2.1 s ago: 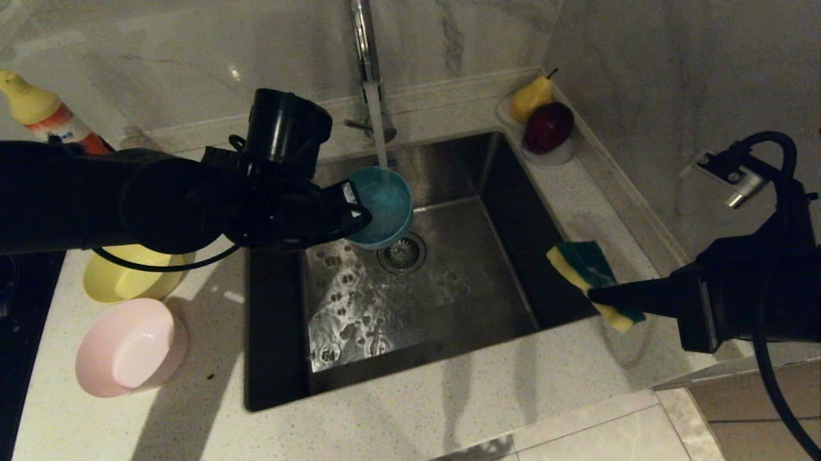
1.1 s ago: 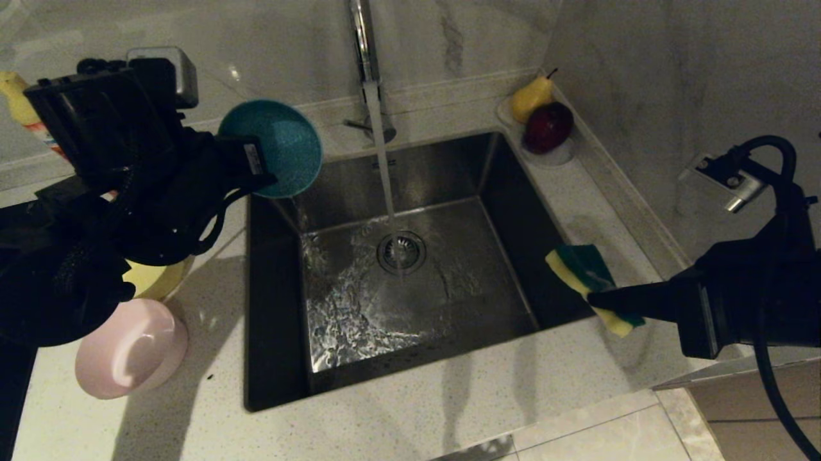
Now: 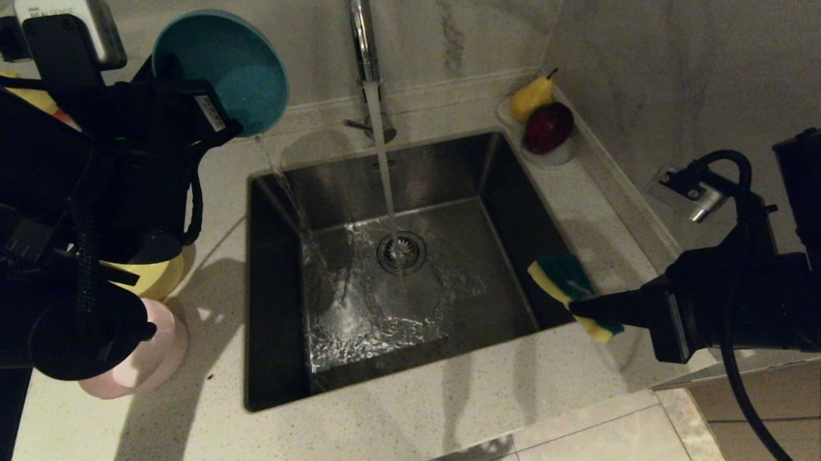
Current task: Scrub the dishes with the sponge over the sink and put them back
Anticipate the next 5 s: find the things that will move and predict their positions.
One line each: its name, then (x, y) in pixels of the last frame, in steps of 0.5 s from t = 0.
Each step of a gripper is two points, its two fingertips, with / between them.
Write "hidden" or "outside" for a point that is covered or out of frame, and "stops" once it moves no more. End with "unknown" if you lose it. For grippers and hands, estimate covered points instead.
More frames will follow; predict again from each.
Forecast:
blue bowl: (219, 73) (239, 136) (258, 264) (290, 290) (295, 272) (323, 293) (319, 321) (314, 323) (307, 331) (305, 341) (305, 339)
yellow and green sponge: (575, 297) (574, 308) (580, 361) (557, 368) (432, 348) (351, 324) (345, 317) (351, 313) (344, 316) (330, 329) (315, 342)
robot's left gripper: (169, 64)/(172, 64) (198, 123)/(201, 123) (229, 249)/(231, 249) (262, 271)/(265, 271) (261, 252)/(264, 252) (295, 262)/(297, 262) (285, 282)/(288, 283) (289, 287)/(292, 288) (277, 284)/(280, 285) (278, 296)/(281, 297) (279, 294)/(282, 295)
robot's right gripper: (569, 318)/(571, 317) (570, 333)/(570, 332) (573, 395)/(574, 393) (548, 420)/(549, 418) (412, 395)/(414, 395) (325, 359)/(328, 359) (330, 343)/(333, 343) (343, 334)/(345, 334) (336, 330)/(338, 331) (312, 352)/(314, 352) (291, 372)/(293, 372)

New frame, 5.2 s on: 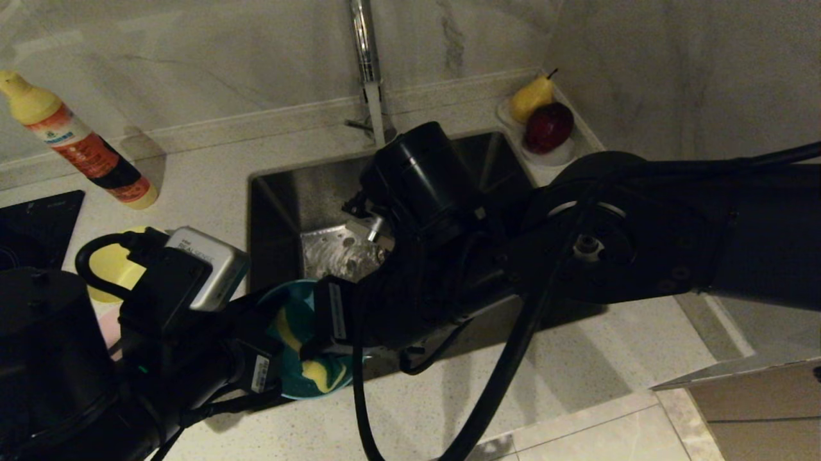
yellow and green sponge: (313, 344) (321, 330) (331, 322) (322, 339) (316, 336) (326, 324) (333, 328) (322, 350) (328, 340) (339, 322) (336, 297)
robot's right gripper: (290, 375)/(291, 375) (293, 351)/(295, 352) (320, 336)/(322, 336) (312, 359)/(314, 359) (287, 376)/(289, 376) (320, 339)/(321, 339) (326, 348)/(328, 349) (306, 377)/(308, 377) (295, 387)/(297, 387) (331, 348)/(332, 348) (332, 306)/(333, 307)

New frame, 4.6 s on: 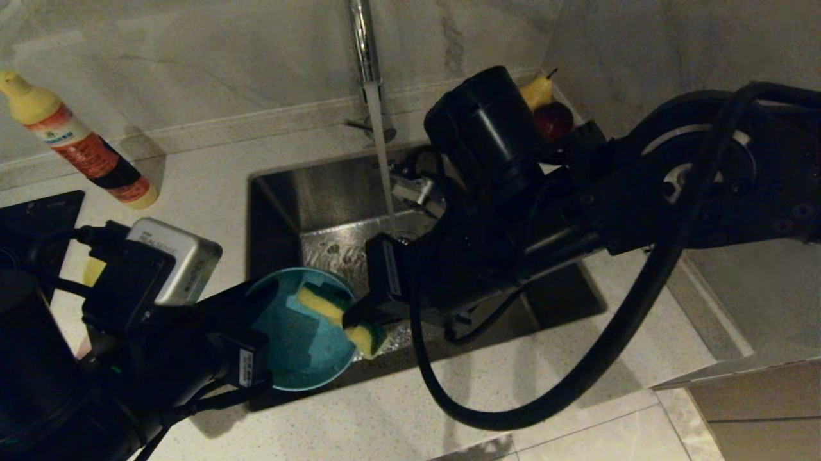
blue bowl: (300, 329) (303, 335) (310, 310) (329, 285) (348, 261) (363, 246) (375, 243) (379, 246) (373, 252) (353, 255) (317, 254)
yellow and green sponge: (341, 319) (338, 288) (380, 210) (480, 174) (581, 137) (619, 129) (609, 140) (599, 147) (598, 152) (596, 156) (594, 158)
robot's left gripper: (268, 284)/(271, 285) (269, 292)/(272, 293) (277, 272)/(279, 273) (319, 264)/(321, 264) (325, 256)/(327, 255) (327, 242)/(329, 242) (345, 243)/(346, 243) (354, 238)/(356, 237) (342, 248)/(344, 247) (316, 238)/(318, 238) (269, 213)/(271, 213)
robot's right gripper: (335, 338)/(336, 338) (331, 301)/(332, 301) (359, 229)/(361, 230) (522, 127)/(522, 129) (600, 134)/(600, 136) (599, 143)/(599, 145) (594, 162)/(594, 164) (578, 169)/(578, 171) (578, 170)/(578, 172) (581, 169)/(581, 171) (575, 175)/(576, 177)

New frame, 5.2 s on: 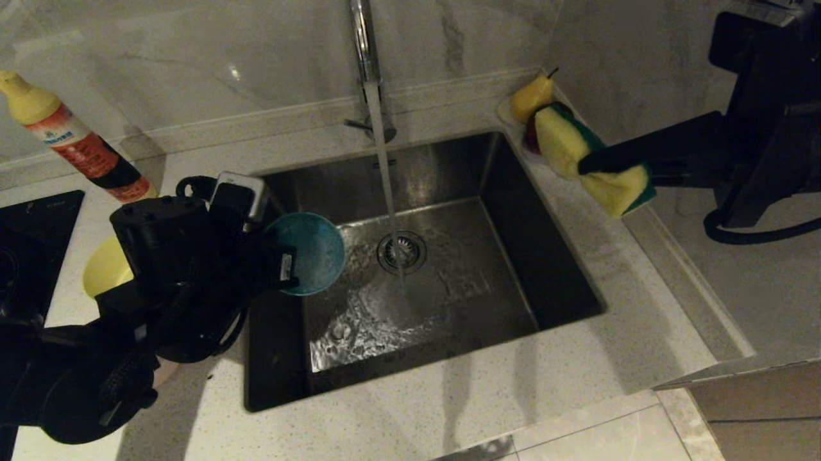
blue bowl: (303, 254) (294, 225) (284, 196) (273, 165) (240, 107) (227, 73) (218, 41) (192, 15) (187, 14) (223, 68) (216, 126)
yellow and green sponge: (593, 159) (590, 164) (587, 168) (583, 173) (571, 180) (561, 192) (559, 192) (560, 194) (557, 193) (565, 193) (582, 204)
robot's left gripper: (268, 231)/(270, 231) (253, 183)/(255, 183) (239, 164)/(242, 165) (229, 137)/(231, 138) (185, 74)/(189, 75) (172, 40)/(175, 40) outside outside outside (152, 17)/(156, 17) (219, 120)/(222, 120)
robot's right gripper: (577, 177)/(577, 179) (579, 181)/(580, 183) (574, 187)/(575, 188) (568, 189)/(568, 191) (556, 193)/(557, 195) (546, 206)/(547, 208) (546, 208)/(546, 209) (546, 209)/(546, 211) (541, 203)/(542, 205) (548, 210)/(549, 211) (568, 215)/(569, 216)

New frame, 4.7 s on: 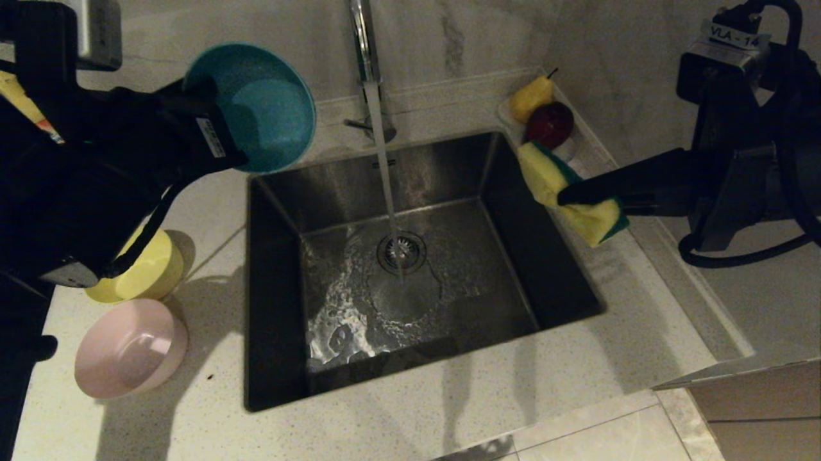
blue bowl: (249, 108) (186, 142) (78, 177) (6, 207) (1, 245) (1, 247) (2, 240) stops
yellow and green sponge: (572, 193) (591, 214) (607, 236) (614, 238) (602, 250) (603, 269) (600, 284) (598, 292) (600, 297) (604, 301) (612, 302)
robot's left gripper: (204, 82)/(207, 83) (189, 135)/(191, 134) (27, 190)/(30, 188) outside outside outside outside outside outside outside outside
robot's right gripper: (557, 209)/(557, 210) (575, 229)/(575, 230) (592, 252)/(592, 253) (598, 253)/(599, 254) (589, 267)/(590, 268) (591, 288)/(591, 289) (590, 302)/(590, 303) (586, 310)/(587, 311) (589, 310)/(589, 310) (594, 320)/(594, 321) (603, 319)/(603, 319)

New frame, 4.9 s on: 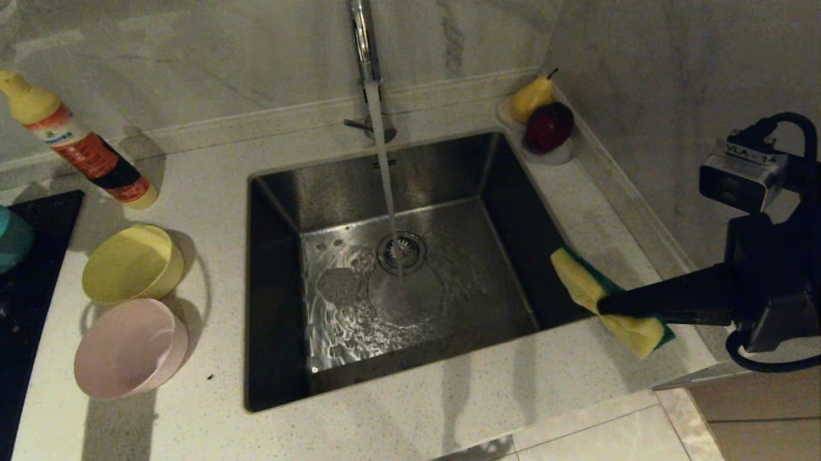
yellow and green sponge: (611, 302) (617, 303) (622, 303) (625, 304) (626, 304) (626, 305) (626, 305) (629, 303) stops
yellow bowl: (133, 266) (133, 266) (133, 266) (133, 266) (133, 266) (133, 266) (133, 266) (127, 266) (106, 261) (48, 214) (14, 117)
robot's left gripper: outside outside (13, 296)/(19, 292) (13, 312)/(64, 279) (38, 311)/(98, 266) (59, 308)/(121, 261) (60, 316)/(125, 268) (77, 306)/(113, 280) (78, 289)/(79, 288) (1, 260)/(2, 260) outside
robot's right gripper: (600, 318)/(600, 319) (607, 325)/(607, 326) (609, 323)/(610, 324) (615, 326)/(616, 326) (614, 323)/(614, 324) (614, 321)/(615, 322) (613, 322)/(614, 323) (616, 320)/(616, 321) stops

